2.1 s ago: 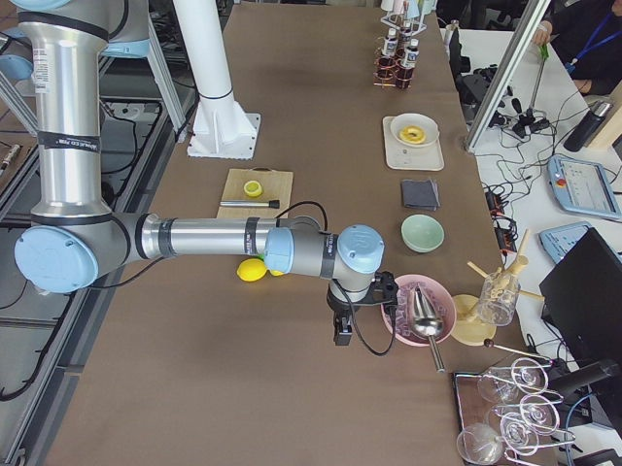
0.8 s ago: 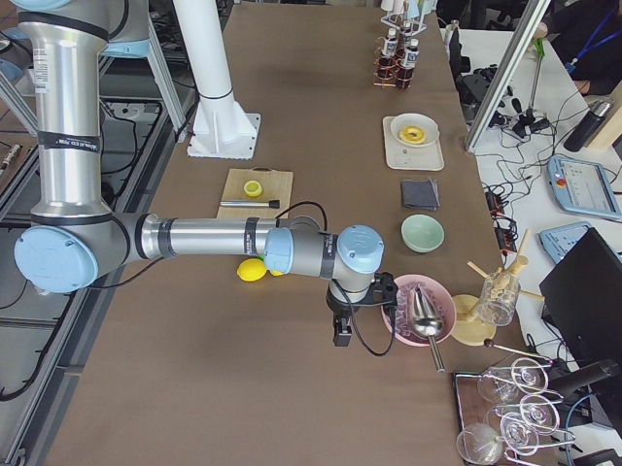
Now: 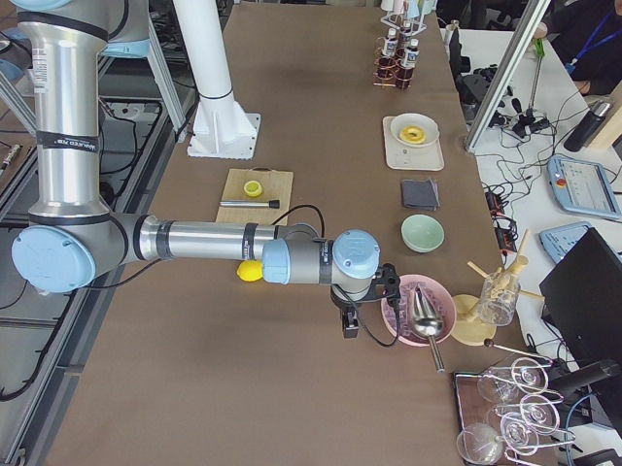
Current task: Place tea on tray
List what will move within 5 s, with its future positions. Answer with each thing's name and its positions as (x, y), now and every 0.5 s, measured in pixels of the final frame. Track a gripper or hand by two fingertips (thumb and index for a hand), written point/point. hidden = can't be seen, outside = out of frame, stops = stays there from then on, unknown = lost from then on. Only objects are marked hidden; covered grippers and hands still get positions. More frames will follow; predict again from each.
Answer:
hand on the left: (541, 36)/(535, 40) (541, 36)/(535, 40) (541, 36)/(535, 40) (541, 36)/(535, 40) (541, 36)/(535, 40) (541, 36)/(535, 40) (565, 26)/(563, 31) (598, 13)/(604, 18) outside outside outside
robot's left gripper: outside outside outside outside (376, 6)/(375, 14) (381, 22)/(379, 30) (388, 28)/(386, 36) (392, 30)/(390, 37) stops
robot's right gripper: (342, 295)/(347, 329) (350, 284)/(357, 318) (364, 271)/(372, 304) (365, 262)/(371, 295) stops

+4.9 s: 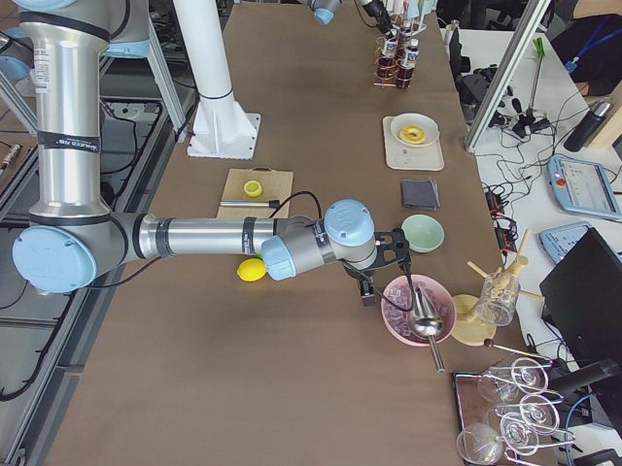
dark tea bottle with white cap: (388, 52) (390, 43) (392, 32) (391, 18) (382, 21) (366, 57) (348, 90) (331, 117) stops
robot's left gripper: (393, 33)/(391, 39) (395, 29)/(394, 32) (400, 9)/(399, 13) outside outside (375, 26)/(371, 29) (350, 71)/(346, 75) (334, 94)/(329, 98) (331, 98)/(327, 102) (332, 96)/(326, 103) (334, 86)/(322, 98)

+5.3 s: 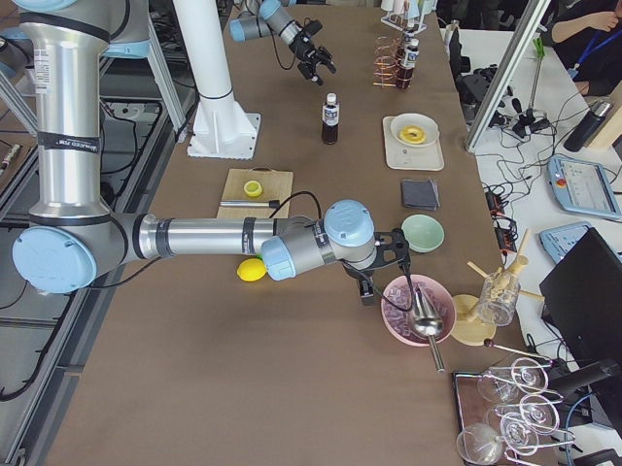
hand on the right: (586, 86)/(581, 92) (586, 86)/(581, 92) (586, 86)/(581, 92) (586, 86)/(581, 92) (585, 85)/(579, 88) (579, 78)/(573, 77) (579, 79)/(573, 78) (582, 81)/(577, 83) (594, 63)/(592, 62) (605, 46)/(606, 41) (615, 30)/(619, 23)
robot's left gripper: (334, 74)/(322, 85) (348, 52)/(339, 59) (349, 17)/(343, 27) outside/(343, 7) outside/(341, 8) stops
robot's right gripper: (363, 263)/(369, 296) (365, 241)/(370, 273) (359, 181)/(364, 208) (353, 123)/(355, 146) (340, 86)/(339, 105) (335, 80)/(333, 96) (331, 86)/(329, 100) (331, 89)/(329, 104) (333, 91)/(331, 105) stops

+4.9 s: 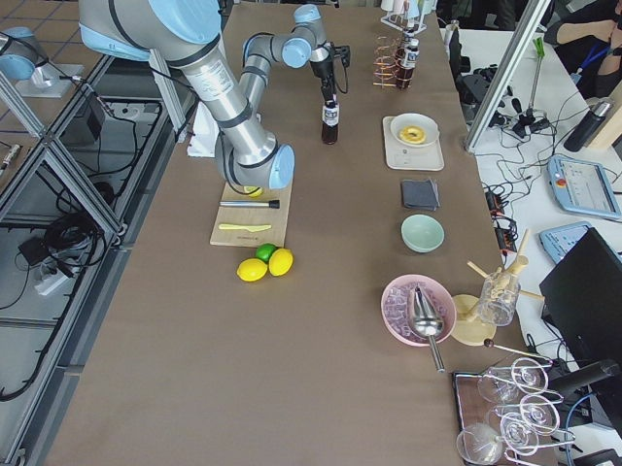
dark tea bottle with white cap: (330, 120) (330, 120) (333, 118) (336, 115) (347, 115) (381, 120) (397, 127) (405, 134) (412, 141) stops
robot's right gripper: (334, 95)/(333, 107) (335, 95)/(334, 106) (336, 97)/(335, 106) (337, 97)/(336, 102) (352, 92)/(352, 97) (389, 96)/(389, 101) (423, 109)/(423, 114) (427, 115)/(428, 120) (424, 117)/(424, 122) (423, 118)/(424, 123) (423, 112)/(424, 123)

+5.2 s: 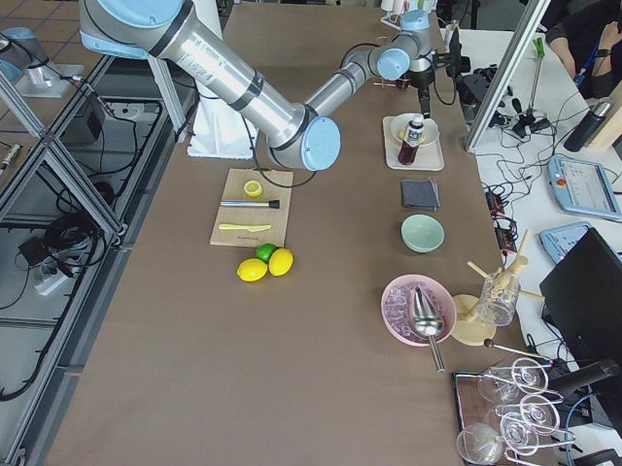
hand on the right: (606, 28)/(613, 22) (606, 28)/(613, 22) (605, 28)/(612, 22) (605, 28)/(613, 22) (606, 27)/(614, 22) (607, 26)/(615, 21) (607, 27)/(614, 21) (606, 27)/(614, 22) (605, 28)/(613, 22) (607, 31)/(614, 25) (615, 43)/(620, 37)
robot's left gripper: outside/(339, 6) outside/(339, 6) outside/(338, 6) outside/(335, 7) outside/(335, 7) (338, 1)/(333, 8) outside/(334, 2) outside outside outside outside
robot's right gripper: (424, 103)/(426, 119) (412, 105)/(414, 123) (379, 157)/(383, 176) (344, 223)/(345, 245) (322, 269)/(323, 298) (314, 293)/(315, 325) (312, 296)/(313, 329) stops

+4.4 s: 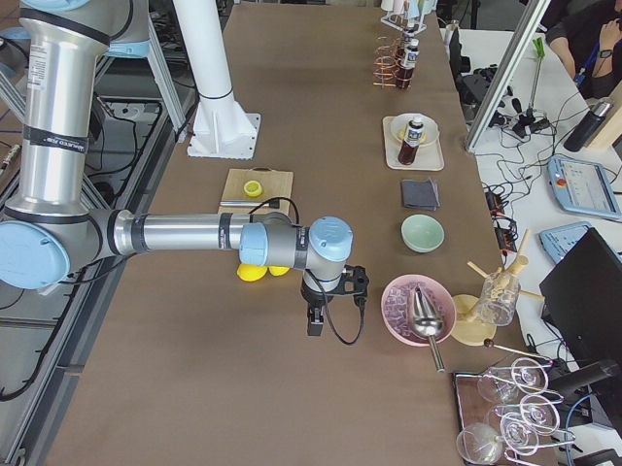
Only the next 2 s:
hand on the right: (605, 28)/(612, 22) (615, 42)/(620, 36) stops

